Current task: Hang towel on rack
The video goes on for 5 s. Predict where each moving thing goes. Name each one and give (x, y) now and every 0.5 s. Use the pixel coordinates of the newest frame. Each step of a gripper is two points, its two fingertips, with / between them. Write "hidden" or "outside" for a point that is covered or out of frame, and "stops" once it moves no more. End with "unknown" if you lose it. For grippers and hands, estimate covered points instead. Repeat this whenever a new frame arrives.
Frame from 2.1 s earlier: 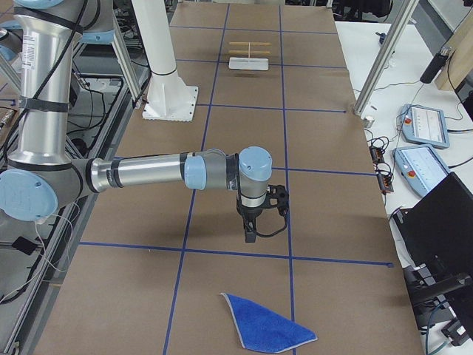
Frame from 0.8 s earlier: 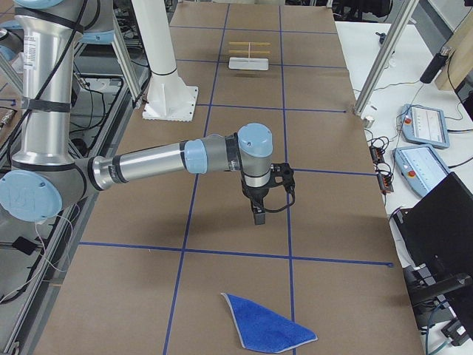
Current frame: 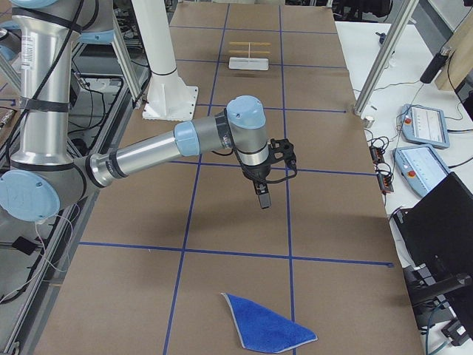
blue towel: (265, 327) (265, 327) (265, 327) (265, 327) (265, 327) (265, 327) (265, 327) (265, 327) (265, 328) (266, 330) (273, 317)
robot's right gripper: (258, 184)/(266, 207) (252, 208)/(259, 231) (258, 252)/(265, 276) (255, 281)/(263, 306) (254, 298)/(263, 323) (258, 304)/(266, 330) (264, 306)/(273, 329) (268, 304)/(277, 327) (268, 313)/(273, 325) (267, 317)/(270, 324) (273, 316)/(274, 317)

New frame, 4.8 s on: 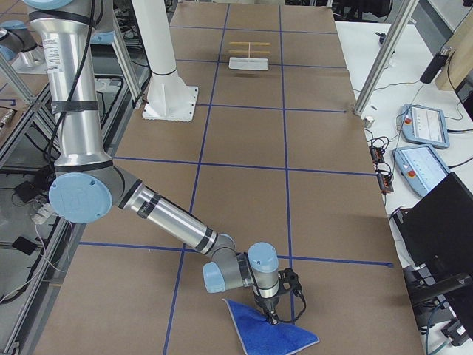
blue towel: (267, 331) (283, 297) (299, 264) (311, 228) (308, 185) (305, 142) (291, 115) (279, 94) (274, 86) (271, 81) (269, 80)
robot's left gripper: outside outside outside outside outside (287, 7)/(289, 6) (285, 36)/(292, 33) (279, 50)/(289, 46) (270, 64)/(280, 60) (267, 68)/(277, 65) (269, 69)/(275, 66)
robot's right gripper: (270, 319)/(270, 319) (282, 307)/(282, 307) (303, 275)/(304, 276) (322, 218)/(322, 218) (317, 164)/(317, 164) (310, 126)/(311, 126) (298, 96)/(298, 97) (282, 78)/(282, 79) (276, 71)/(276, 72) (275, 69)/(275, 69) (271, 68)/(271, 68)

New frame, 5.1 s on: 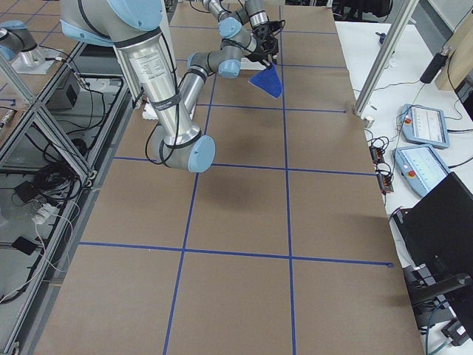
blue towel: (268, 80) (268, 81) (267, 81) (266, 81) (262, 76) (262, 68) (261, 60) (263, 51) (265, 46) (265, 48) (265, 50)
robot's left gripper: (269, 69)/(275, 66) (272, 68)/(272, 68) (272, 67)/(272, 67) (271, 65)/(271, 65) (266, 59)/(266, 59) (259, 53)/(259, 53) (263, 48)/(263, 48) (269, 35)/(269, 35) (262, 29)/(262, 29) (261, 28)/(258, 29) (266, 21)/(260, 23)
robot's right gripper: (271, 68)/(271, 68) (270, 68)/(270, 68) (268, 63)/(270, 65) (268, 64)/(275, 77) (285, 95)/(291, 109) (295, 128)/(305, 143) (304, 156)/(318, 173) (305, 183)/(321, 202) (295, 204)/(309, 225) (293, 207)/(306, 229) (284, 222)/(297, 245)

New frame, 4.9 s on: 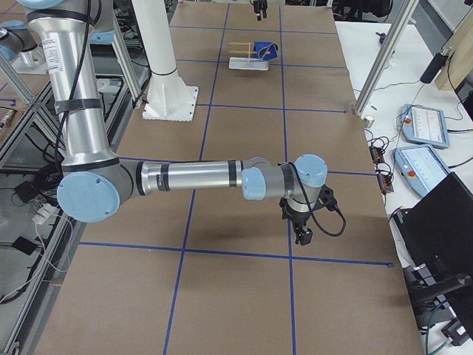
robot's left gripper: (265, 22)/(259, 25) (271, 6)/(265, 12) outside outside stops
robot's right gripper: (286, 219)/(298, 241) (277, 236)/(288, 259) (271, 240)/(281, 265) (270, 241)/(280, 265) (270, 240)/(280, 265) (270, 241)/(280, 265) (268, 243)/(279, 267) (270, 250)/(283, 272) (285, 234)/(298, 257) (276, 237)/(286, 261) (270, 240)/(279, 265)

